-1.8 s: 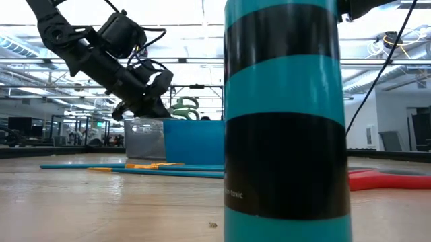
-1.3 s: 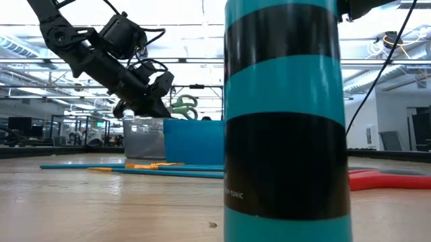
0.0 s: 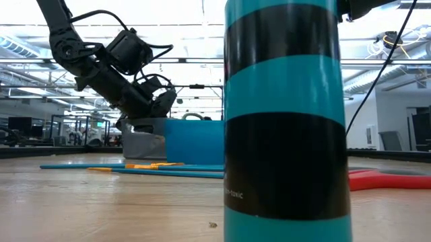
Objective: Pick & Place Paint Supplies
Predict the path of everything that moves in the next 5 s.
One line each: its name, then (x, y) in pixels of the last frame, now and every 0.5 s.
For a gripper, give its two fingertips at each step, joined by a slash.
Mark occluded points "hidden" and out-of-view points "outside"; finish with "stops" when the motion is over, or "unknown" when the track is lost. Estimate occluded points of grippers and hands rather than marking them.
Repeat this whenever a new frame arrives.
green-handled scissors: (178, 126) (178, 126) (175, 136) stops
robot's left gripper: (169, 135)/(175, 133) (168, 130)/(181, 126) (164, 126)/(178, 122) (173, 116)/(186, 108) (182, 92)/(191, 81) (188, 80)/(196, 66) stops
robot's right gripper: (286, 29)/(289, 27) (286, 29)/(289, 27) (286, 29)/(289, 27) (286, 30)/(289, 28) (286, 30)/(289, 28) (286, 30)/(289, 28) (285, 16)/(277, 26) (291, 19)/(279, 30) (323, 5)/(307, 17) (314, 55)/(308, 57) (320, 70)/(321, 73)

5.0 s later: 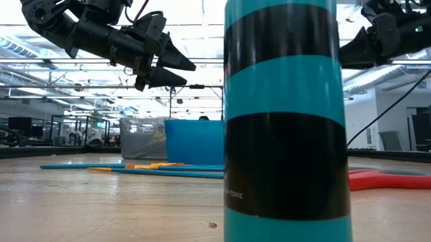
robot's left gripper: (187, 81)/(196, 67) (187, 81)/(196, 67) (187, 81)/(196, 67) (187, 81)/(196, 67) (187, 81)/(196, 67) (187, 81)/(196, 67) (187, 81)/(196, 67) (187, 81)/(196, 67) (191, 81)/(197, 63) (177, 48)/(150, 22) (196, 69)/(140, 48)
robot's right gripper: (320, 70)/(321, 73) (327, 64)/(328, 69) (332, 64)/(328, 71) (351, 42)/(337, 54) (364, 34)/(344, 49) (350, 52)/(331, 65) (335, 36)/(313, 52) (334, 16)/(303, 36) (337, 33)/(304, 49) (348, 3)/(316, 24) (349, 4)/(316, 25)

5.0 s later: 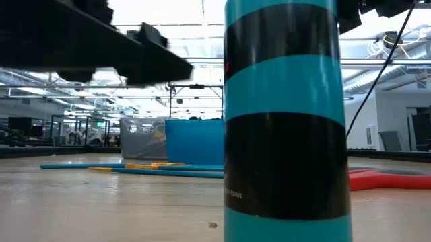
teal paint bottle: (285, 101) (285, 101) (285, 101) (292, 101) (297, 101) (301, 101) (287, 76) (268, 45) (260, 33) (269, 51) (277, 67)
robot's left gripper: (196, 69)/(140, 48) (247, 89)/(190, 69) (255, 135)/(187, 117) (300, 121)/(236, 103) (308, 109)/(233, 86) (315, 81)/(277, 65) (298, 18)/outside outside (252, 51)/(256, 41) (254, 60)/(259, 50) (278, 67)/(284, 58)
robot's right gripper: (349, 4)/(316, 25) (349, 4)/(317, 26) (349, 4)/(317, 26) (349, 3)/(316, 25) (349, 2)/(316, 24) (349, 2)/(316, 24) (349, 3)/(316, 25) outside/(308, 17) outside/(313, 14) outside/(289, 12) (271, 3)/(265, 16)

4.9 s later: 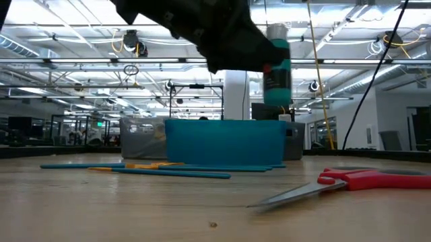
teal paint bottle: (277, 66) (275, 71) (274, 76) (272, 78) (271, 81) (271, 83) (271, 81) (292, 60) (310, 43) (311, 46) (288, 44)
robot's left gripper: (276, 66)/(282, 58) (273, 76)/(279, 68) (272, 77)/(278, 70) (271, 79)/(276, 73) (270, 80)/(276, 73) (265, 85)/(277, 71) (251, 32)/outside (251, 10)/outside (216, 6)/outside (188, 12)/outside (157, 18)/outside
robot's right gripper: outside/(266, 1) (279, 36)/(266, 50) (273, 61)/(265, 72) (268, 66)/(262, 76) (268, 68)/(263, 75) (267, 70)/(265, 74) (268, 68)/(265, 72) (292, 40)/(288, 45) (311, 30)/(308, 34) (312, 34)/(309, 38) (288, 32)/(287, 36)

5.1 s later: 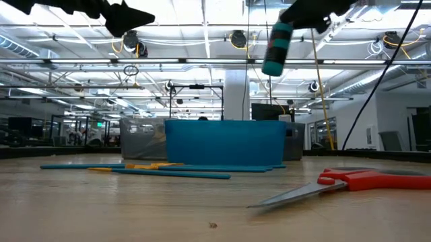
teal paint bottle: (279, 44) (267, 78) (264, 103) (266, 117) (269, 123) (272, 129) (273, 133) (271, 134) (268, 135) stops
robot's right gripper: (278, 33)/(277, 37) (260, 68)/(261, 70) (259, 92)/(260, 94) (263, 113)/(265, 113) (268, 123)/(271, 124) (269, 126)/(271, 127) (268, 125)/(270, 126) (268, 128)/(270, 128) (262, 132)/(264, 132) (262, 132)/(264, 132) (259, 114)/(263, 116)

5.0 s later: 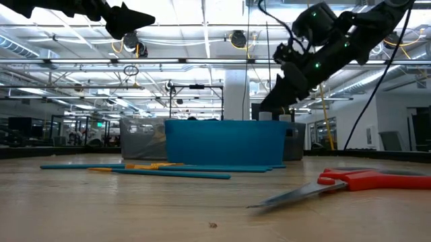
red-handled scissors: (354, 184) (354, 184) (354, 184) (354, 184) (354, 184) (353, 184) (346, 183) (340, 159) (337, 62) (286, 34) (266, 46)
robot's left gripper: (156, 18)/outside (156, 18)/outside (156, 18)/outside (156, 18)/outside (156, 18)/outside (156, 18)/outside (157, 22)/outside (158, 23)/outside (160, 10)/outside (185, 1)/outside (221, 49)/outside
robot's right gripper: (259, 114)/(263, 116) (264, 60)/(260, 68) (313, 1)/(287, 22) (390, 22)/(329, 49) (418, 172)/(353, 161) (394, 180)/(351, 169) (382, 214)/(355, 204) (371, 203)/(361, 199) (354, 98)/(344, 96) (304, 65)/(299, 60) (289, 70)/(285, 65)

